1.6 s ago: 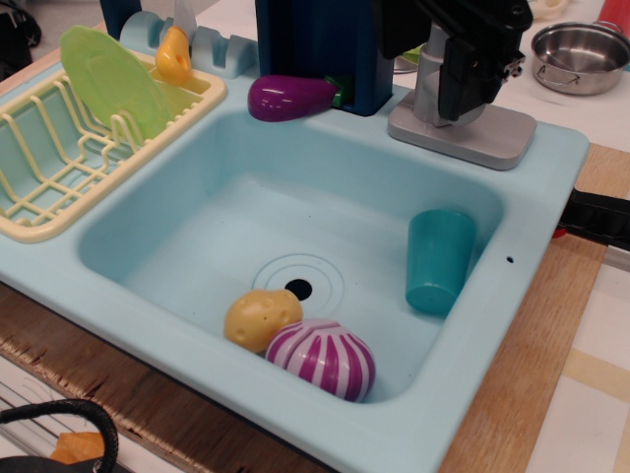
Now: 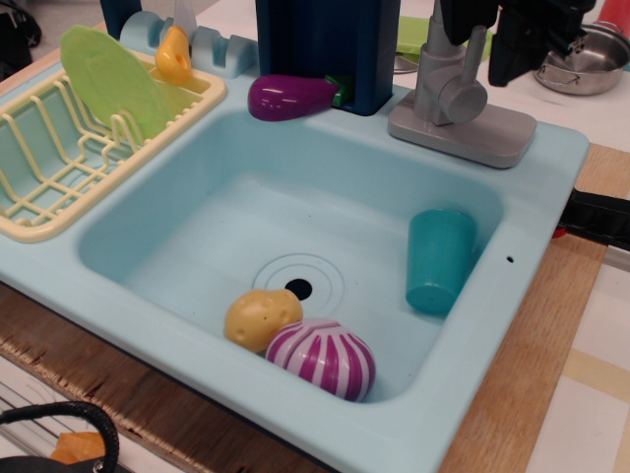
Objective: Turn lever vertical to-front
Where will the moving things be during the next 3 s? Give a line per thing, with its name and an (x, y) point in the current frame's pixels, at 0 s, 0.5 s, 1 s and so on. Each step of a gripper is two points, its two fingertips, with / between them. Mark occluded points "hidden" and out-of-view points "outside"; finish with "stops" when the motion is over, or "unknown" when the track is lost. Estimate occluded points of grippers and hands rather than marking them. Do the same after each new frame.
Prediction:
grey faucet lever: (468, 81) (467, 81) (462, 84) (456, 88) (451, 95) (446, 101) (443, 105)
black robot gripper: (457, 43)/(498, 85) (455, 47)/(474, 68) (440, 61)/(458, 76) (425, 73)/(443, 87) (412, 89)/(430, 102) (400, 104)/(418, 116) (393, 113)/(411, 125)

